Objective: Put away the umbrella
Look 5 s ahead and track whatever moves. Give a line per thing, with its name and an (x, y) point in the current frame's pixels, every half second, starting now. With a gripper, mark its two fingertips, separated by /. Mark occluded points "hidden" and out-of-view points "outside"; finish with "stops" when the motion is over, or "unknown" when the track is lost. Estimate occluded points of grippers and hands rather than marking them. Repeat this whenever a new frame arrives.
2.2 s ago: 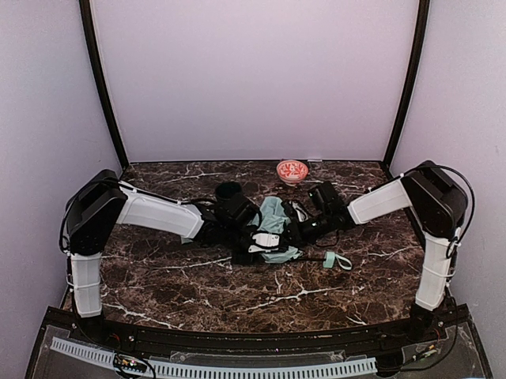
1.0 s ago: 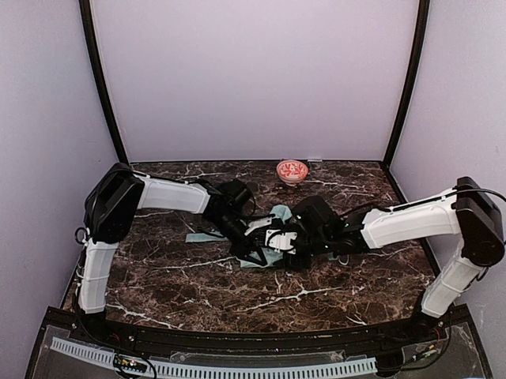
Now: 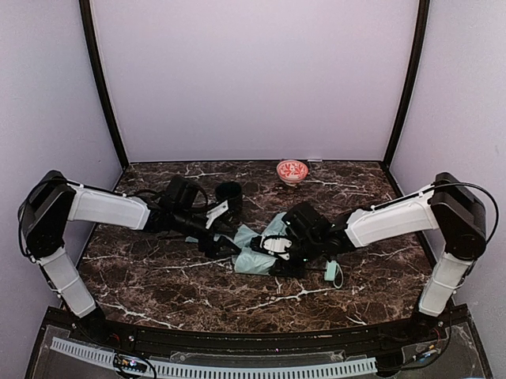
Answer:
mint green folding umbrella: (273, 253) (269, 251) (271, 253) (271, 251) (267, 250) (267, 251) (272, 240) (282, 211) (284, 186) (282, 173) (278, 160)
robot's left gripper: (237, 233)/(240, 252) (251, 248)/(244, 279) (250, 257)/(248, 268) (256, 261)/(254, 270) (258, 263)/(257, 271) (256, 266)/(255, 273) (255, 258)/(253, 270) (235, 181)/(243, 206) (244, 202)/(250, 220) (239, 190)/(247, 212) (258, 191)/(264, 212)
robot's right gripper: (272, 273)/(274, 265) (265, 270)/(267, 265) (264, 271)/(265, 266) (287, 240)/(294, 228) (281, 273)/(287, 248) (273, 279)/(275, 252) (270, 266)/(271, 255) (293, 213)/(300, 204) (295, 197)/(302, 188) (291, 173)/(298, 163) (289, 161)/(295, 150)

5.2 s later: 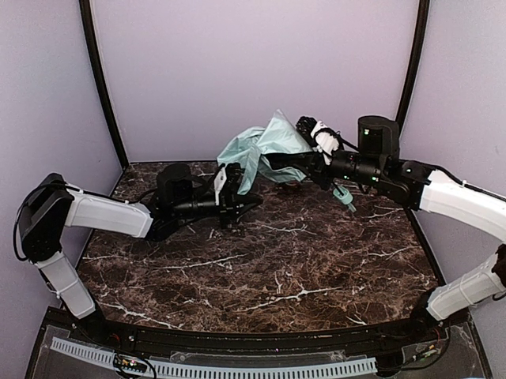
mint green folding umbrella: (276, 156) (292, 153) (291, 176) (297, 176) (301, 162) (302, 158) (304, 154) (298, 152) (296, 152) (307, 155) (320, 160)
robot's left gripper: (262, 200)/(262, 202) (274, 219)/(274, 219) (270, 241)/(271, 242) (268, 232)/(268, 233) (259, 218)/(260, 244) (242, 150)/(252, 172) (256, 167)/(256, 167) (289, 191)/(289, 191) (295, 184)/(295, 185) (251, 204)/(258, 223) (258, 176)/(265, 200)
robot's right gripper: (290, 159)/(296, 149) (310, 152)/(318, 145) (306, 173)/(308, 164) (315, 176)/(318, 167) (317, 160)/(323, 152) (318, 158)/(323, 149) (316, 154)/(321, 146) (299, 152)/(303, 145) (292, 156)/(296, 149) (318, 158)/(324, 150) (325, 155)/(332, 146)

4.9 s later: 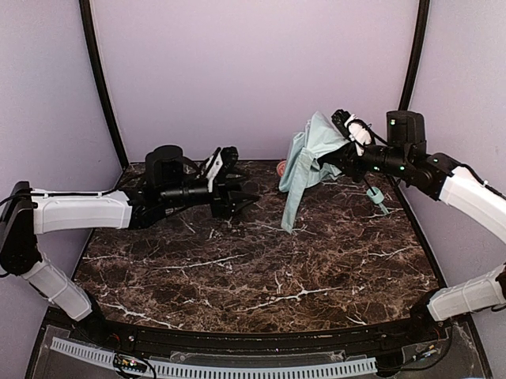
mint green folding umbrella: (320, 159) (317, 162) (316, 168) (309, 197) (298, 234) (291, 261) (282, 280) (269, 288) (260, 296) stops
robot's left gripper: (252, 178)/(259, 199) (290, 173)/(294, 199) (301, 208)/(301, 208) (274, 225)/(274, 226) (273, 248)/(273, 249) (263, 265)/(263, 265) (267, 264)/(267, 264) (257, 225)/(256, 246) (220, 199)/(225, 215) (242, 282)/(237, 307) (214, 278)/(215, 305)
robot's right gripper: (325, 156)/(332, 147) (322, 159)/(328, 149) (321, 158)/(326, 149) (313, 198)/(315, 185) (294, 249)/(293, 236) (288, 281)/(286, 267) (287, 300)/(283, 289) (272, 316)/(268, 305) (265, 313)/(262, 303) (261, 309)/(259, 299) (263, 309)/(261, 299)

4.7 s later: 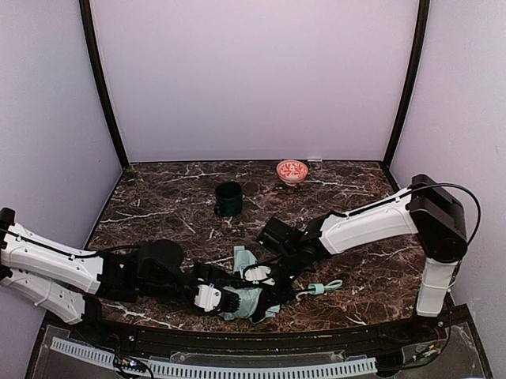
mint green folding umbrella: (261, 293) (261, 293) (267, 288) (278, 279) (278, 270) stops
robot's left gripper: (242, 282)/(238, 305) (240, 283)/(237, 310) (248, 285)/(245, 311) (261, 272)/(259, 293) (263, 267)/(262, 278) (264, 267)/(263, 277) (265, 267)/(263, 276) (264, 266)/(263, 276) (264, 264)/(263, 274) stops
robot's right gripper: (262, 309)/(260, 299) (262, 308)/(260, 299) (264, 306)/(262, 298) (274, 295)/(274, 288) (284, 287)/(285, 268) (299, 283)/(300, 251) (285, 289)/(284, 257) (273, 278)/(273, 268) (294, 260)/(294, 260) (303, 261)/(305, 259) (296, 268)/(304, 237)

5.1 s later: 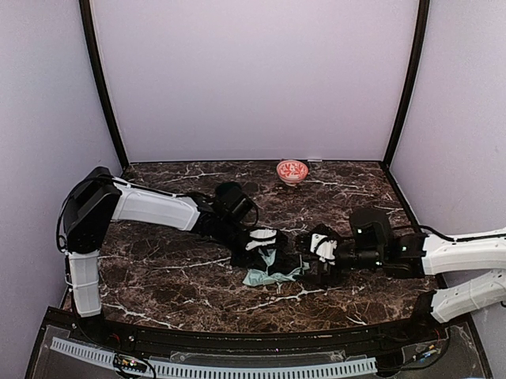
mint green folding umbrella: (280, 268) (277, 267) (274, 263) (269, 260) (268, 258) (273, 261) (277, 263) (278, 262) (278, 262) (277, 261) (273, 259)
robot's left gripper: (265, 262)/(264, 271) (264, 264)/(263, 272) (257, 254)/(257, 269) (221, 230)/(226, 248) (243, 246)/(243, 270) (253, 257)/(248, 276) (262, 262)/(259, 274) (263, 263)/(260, 273) (262, 264)/(260, 272) (262, 265)/(260, 273) (258, 251)/(256, 278)
robot's right gripper: (295, 276)/(301, 238) (284, 283)/(281, 254) (278, 274)/(278, 264) (268, 269)/(268, 260) (264, 267)/(265, 261) (264, 273)/(265, 269) (267, 260)/(276, 250) (292, 247)/(303, 226) (279, 284)/(282, 247) (272, 277)/(274, 248) (272, 271)/(273, 258)

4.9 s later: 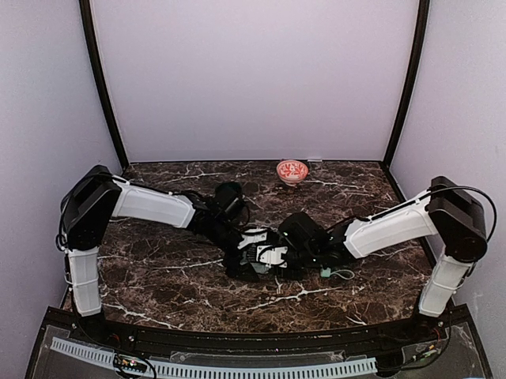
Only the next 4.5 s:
mint green folding umbrella: (274, 260) (268, 257) (270, 257) (273, 257) (276, 256) (277, 254) (272, 253) (266, 251) (268, 243) (275, 226)
robot's left gripper: (260, 255)/(257, 279) (232, 235)/(238, 266) (257, 245)/(251, 278) (258, 252)/(256, 267) (258, 252)/(256, 265) (259, 253)/(257, 264) (259, 254)/(257, 265) (254, 244)/(253, 267) (237, 217)/(241, 242) (229, 210)/(236, 231)
robot's right gripper: (272, 271)/(272, 258) (268, 268)/(270, 258) (262, 268)/(264, 261) (263, 271)/(267, 257) (285, 265)/(292, 238) (271, 271)/(277, 238) (268, 264)/(269, 249) (269, 258)/(270, 250) (278, 252)/(279, 243) (284, 233)/(287, 225)

